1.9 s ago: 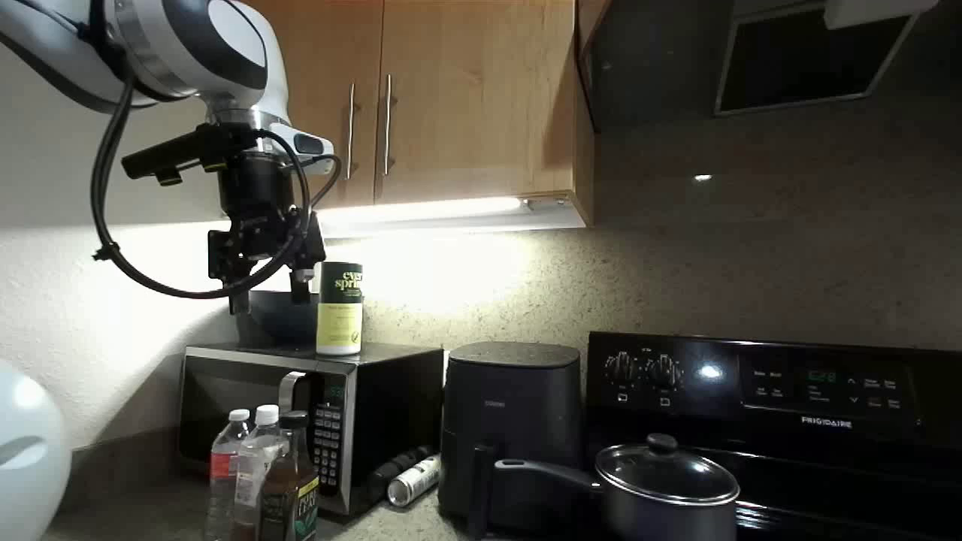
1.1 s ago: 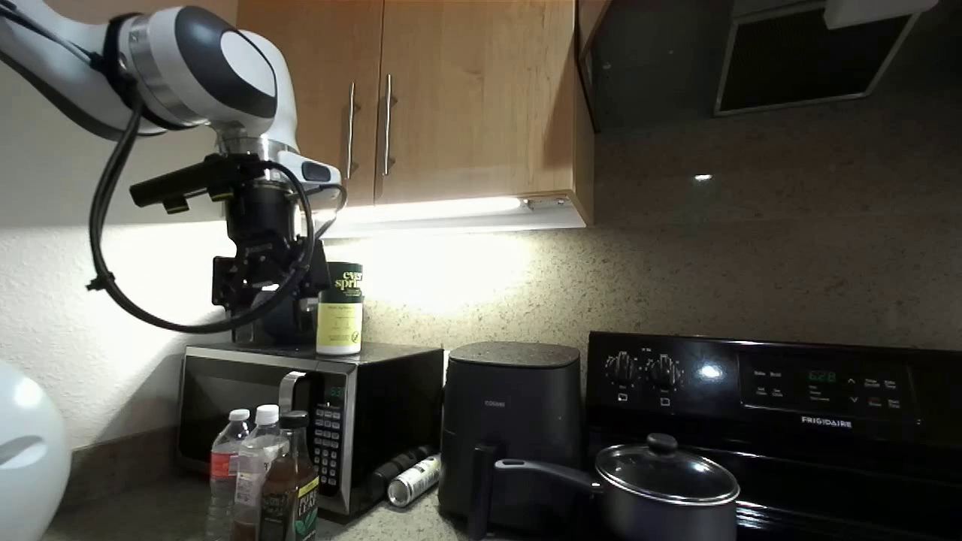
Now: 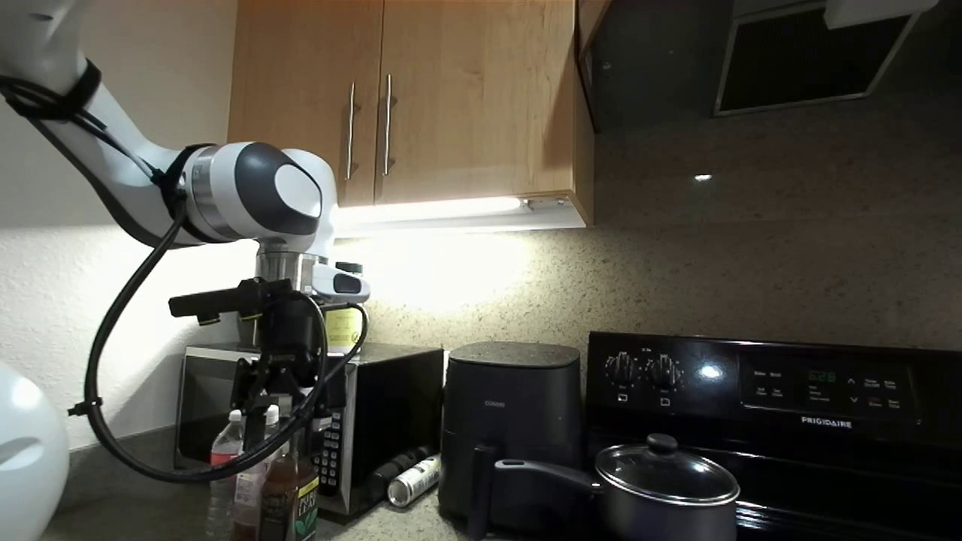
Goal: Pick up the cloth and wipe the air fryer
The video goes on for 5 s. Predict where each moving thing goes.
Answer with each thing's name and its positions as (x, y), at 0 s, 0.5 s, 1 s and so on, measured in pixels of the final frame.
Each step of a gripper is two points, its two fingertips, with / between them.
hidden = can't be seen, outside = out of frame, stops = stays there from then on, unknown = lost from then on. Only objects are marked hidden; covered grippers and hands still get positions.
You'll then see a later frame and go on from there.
gripper: (313, 455)/(257, 452) (345, 517)/(291, 505) outside/(308, 536) outside/(341, 539) outside outside outside outside outside outside (459, 435)/(456, 436)

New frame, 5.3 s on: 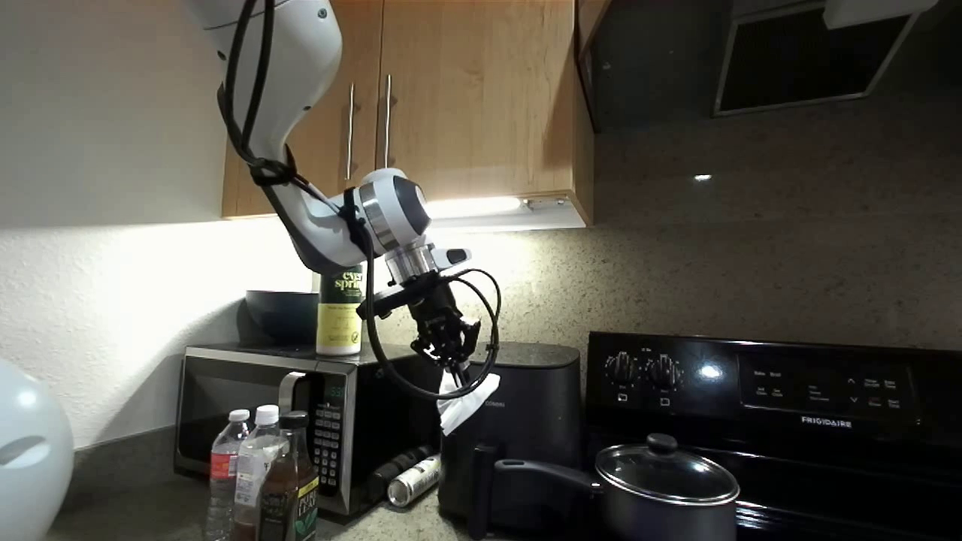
white cloth: (461, 400) (474, 383) (486, 367) (499, 352) (520, 350) (541, 348) (554, 329) (538, 333) (520, 347) (528, 348) (493, 341)
gripper: (467, 386)/(464, 386) (478, 372)/(475, 373) (505, 338)/(502, 339) (506, 359)/(504, 359) (543, 384)/(541, 386) (560, 403)/(558, 404) (558, 316)/(556, 317) (527, 340)/(525, 340) (526, 357)/(523, 357) (536, 360)/(534, 360) (498, 354)/(495, 354)

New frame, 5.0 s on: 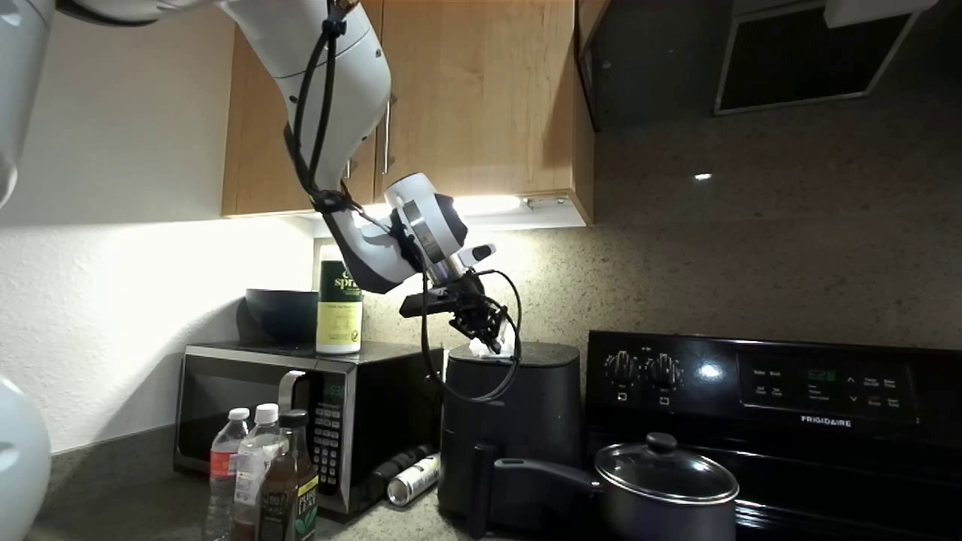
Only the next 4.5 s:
white cloth: (493, 341) (469, 357) (446, 373) (424, 388) (420, 422) (413, 497) stops
gripper: (498, 354)/(495, 354) (439, 355)/(436, 355) (430, 384)/(427, 383) (445, 366)/(442, 366) (458, 340)/(456, 340) (466, 334)/(457, 335) (468, 334)/(454, 335) (468, 334)/(454, 335) (466, 343)/(440, 345) (469, 343)/(430, 346)

